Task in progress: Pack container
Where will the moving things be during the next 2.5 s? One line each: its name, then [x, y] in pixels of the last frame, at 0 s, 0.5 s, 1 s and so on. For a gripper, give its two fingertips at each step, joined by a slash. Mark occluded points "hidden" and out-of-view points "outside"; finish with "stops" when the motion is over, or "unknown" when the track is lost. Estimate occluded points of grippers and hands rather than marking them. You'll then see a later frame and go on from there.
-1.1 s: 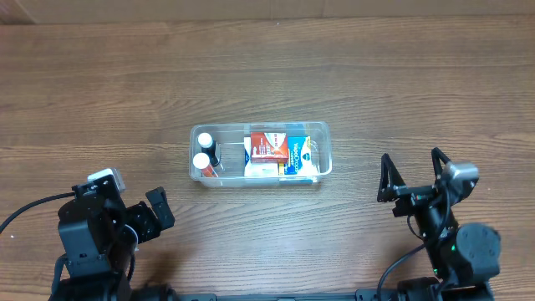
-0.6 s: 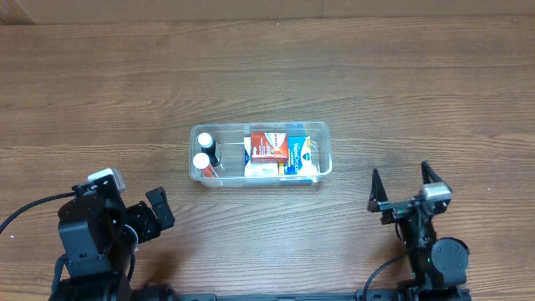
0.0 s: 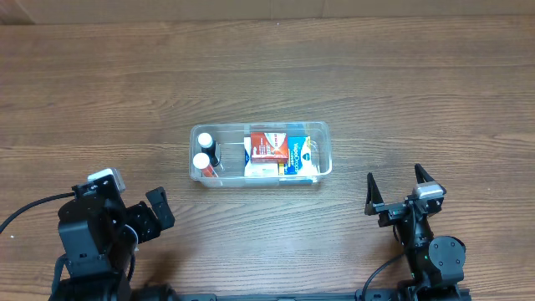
robot's left gripper: [117, 208]/[162, 191] [116, 212]/[161, 194] [129, 173]/[172, 167] [135, 183]/[177, 175] stops

